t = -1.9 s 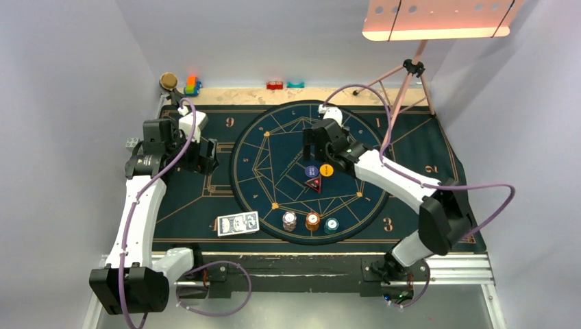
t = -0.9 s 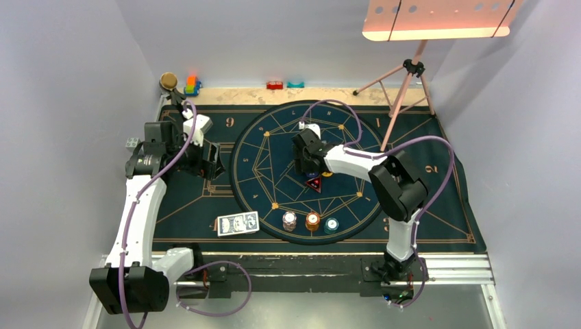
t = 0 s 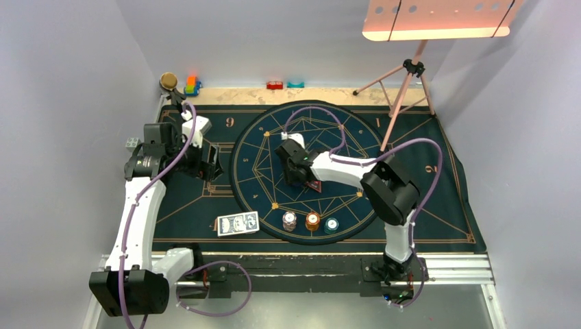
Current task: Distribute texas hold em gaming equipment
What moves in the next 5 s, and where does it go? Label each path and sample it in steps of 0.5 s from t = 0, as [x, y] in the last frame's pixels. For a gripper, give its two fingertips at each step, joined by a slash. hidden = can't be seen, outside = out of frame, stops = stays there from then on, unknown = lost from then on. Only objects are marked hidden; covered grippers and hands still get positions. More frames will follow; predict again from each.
blue round small blind button: hidden [262, 185] [246, 182] stops
yellow round big blind button: hidden hidden hidden hidden hidden hidden [327, 170] hidden hidden [316, 127] [316, 127]
right gripper: [290, 183]/[304, 181] [257, 187]/[272, 184] [241, 180]/[255, 177] [274, 178]/[292, 177] [309, 176]/[329, 176] [319, 174]/[336, 174] [319, 170]/[334, 170] [314, 147]/[328, 148] [309, 135]/[324, 136] [299, 168]/[315, 167] [305, 183]/[322, 182]

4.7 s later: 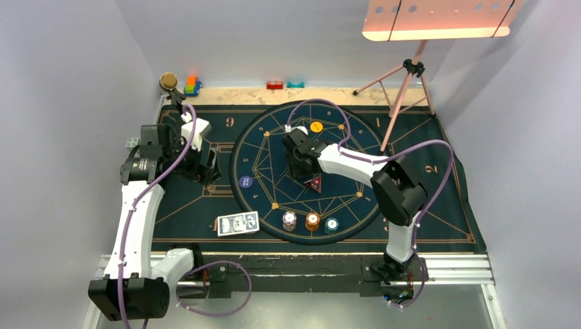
red and black triangular marker: [314, 185] [319, 191] [325, 197] [325, 198] [325, 199] [349, 193] [359, 191] hidden hidden [360, 191] [360, 191]
right gripper: [295, 180]/[312, 178] [314, 186]/[330, 185] [333, 192]/[348, 192] [324, 194]/[341, 194] [315, 199]/[332, 198] [339, 192]/[356, 193] [340, 184]/[361, 187] [308, 198]/[331, 197] [274, 218]/[296, 212] [280, 225]/[297, 218] [278, 214]/[293, 208]

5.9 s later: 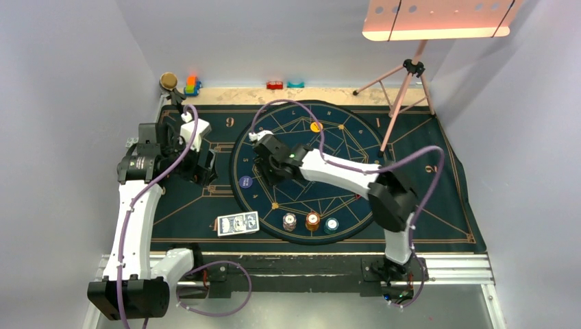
small pink-white poker chip stack: [290, 221] [290, 221] [290, 221] [290, 221] [290, 221] hidden hidden hidden [304, 135] stops
right gripper: [269, 185]/[282, 179] [257, 189]/[271, 183] [252, 185]/[270, 179] [269, 201]/[287, 192] [275, 220]/[295, 212] [283, 226]/[298, 220] [283, 220]/[297, 214] [294, 170]/[308, 167] [297, 145]/[311, 143] [296, 135]/[313, 134] [295, 132]/[316, 131]

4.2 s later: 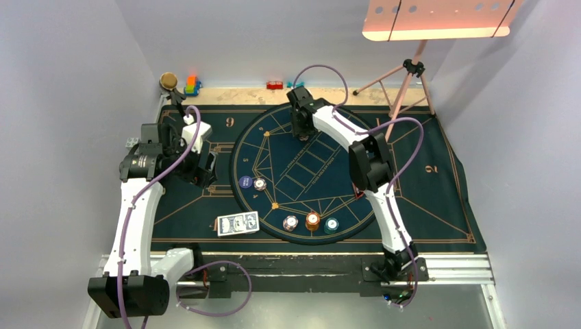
small pink-white poker chip stack: [290, 223] [290, 223] [290, 223] [290, 223] hidden hidden hidden hidden hidden [345, 191] [345, 192]
right gripper: [297, 137]/[311, 135] [296, 134]/[314, 133] [289, 153]/[311, 151] [275, 209]/[299, 202] [276, 233]/[299, 223] [282, 232]/[299, 224] [284, 230]/[299, 224] [294, 221]/[309, 216] [332, 190]/[346, 189] [340, 186]/[355, 186] [337, 189]/[355, 190]

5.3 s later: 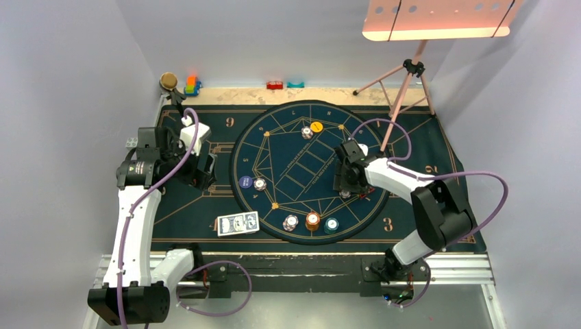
small orange poker chip stack: [312, 220] [312, 220] [312, 220] hidden hidden hidden [268, 167] [262, 170] stops
right gripper: [336, 189]/[357, 191] [308, 188]/[329, 185] [301, 221]/[321, 217] [302, 220]/[321, 216] [304, 219]/[320, 214] [293, 203]/[307, 198] [261, 170]/[276, 166] [264, 174]/[279, 169] [273, 174]/[291, 168] [283, 178]/[304, 171] [298, 206]/[319, 198]

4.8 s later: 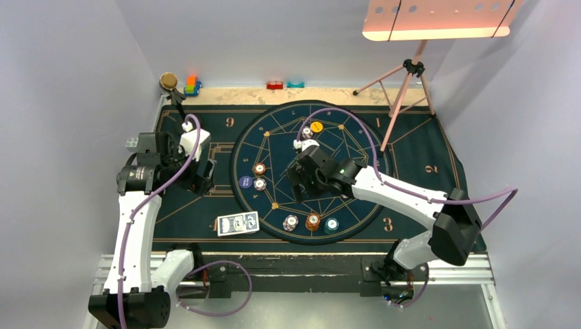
small orange poker chip stack: [312, 222] [312, 222] [312, 222] [312, 222] [312, 220] hidden [321, 141] [321, 141] hidden [321, 141] [321, 141]
right gripper: [300, 201]/[320, 194] [295, 216]/[317, 209] [304, 226]/[322, 219] [306, 226]/[322, 220] [307, 223]/[321, 218] [318, 151]/[333, 150] [314, 142]/[329, 141] [310, 141]/[331, 140] [291, 175]/[313, 170] [294, 224]/[317, 217] [300, 230]/[320, 222]

